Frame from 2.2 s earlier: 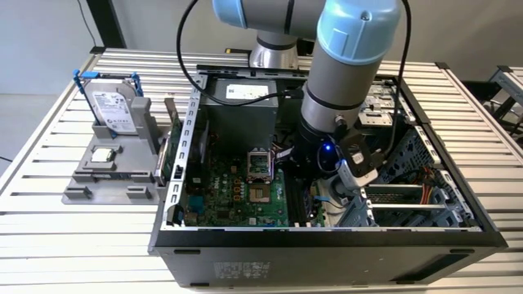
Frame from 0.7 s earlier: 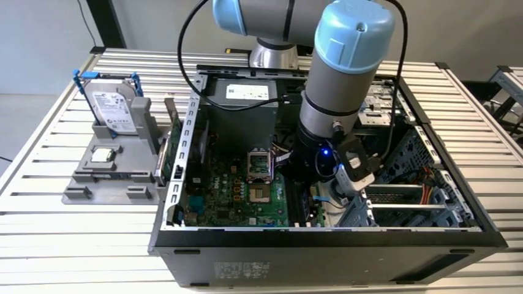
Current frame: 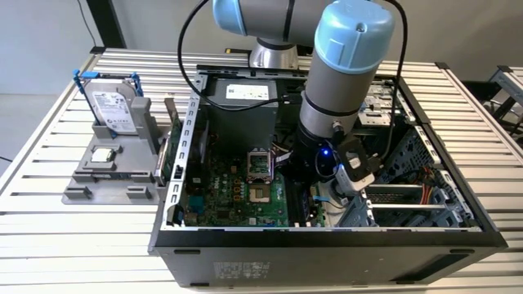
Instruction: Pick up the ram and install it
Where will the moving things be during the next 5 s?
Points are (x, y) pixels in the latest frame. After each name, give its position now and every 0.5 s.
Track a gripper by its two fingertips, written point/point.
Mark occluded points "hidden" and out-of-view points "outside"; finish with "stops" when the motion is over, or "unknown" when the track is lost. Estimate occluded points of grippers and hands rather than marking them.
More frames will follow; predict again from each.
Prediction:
gripper: (303, 191)/(303, 191) (326, 187)/(282, 187) (329, 182)/(283, 181) (332, 175)/(285, 174) (333, 171)/(286, 171) (308, 175)/(308, 175) stops

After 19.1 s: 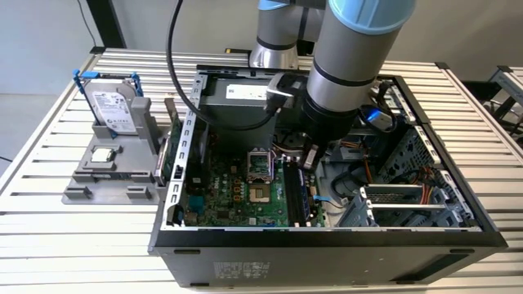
gripper: (307, 169)/(307, 169) (306, 169)/(306, 169) (307, 169)/(307, 169) (308, 168)/(308, 168) (309, 169)/(309, 169) (309, 171)/(309, 171) (308, 173)/(308, 173) (306, 176)/(306, 176) (306, 179)/(306, 179) (305, 180)/(305, 180) (307, 174)/(307, 174)

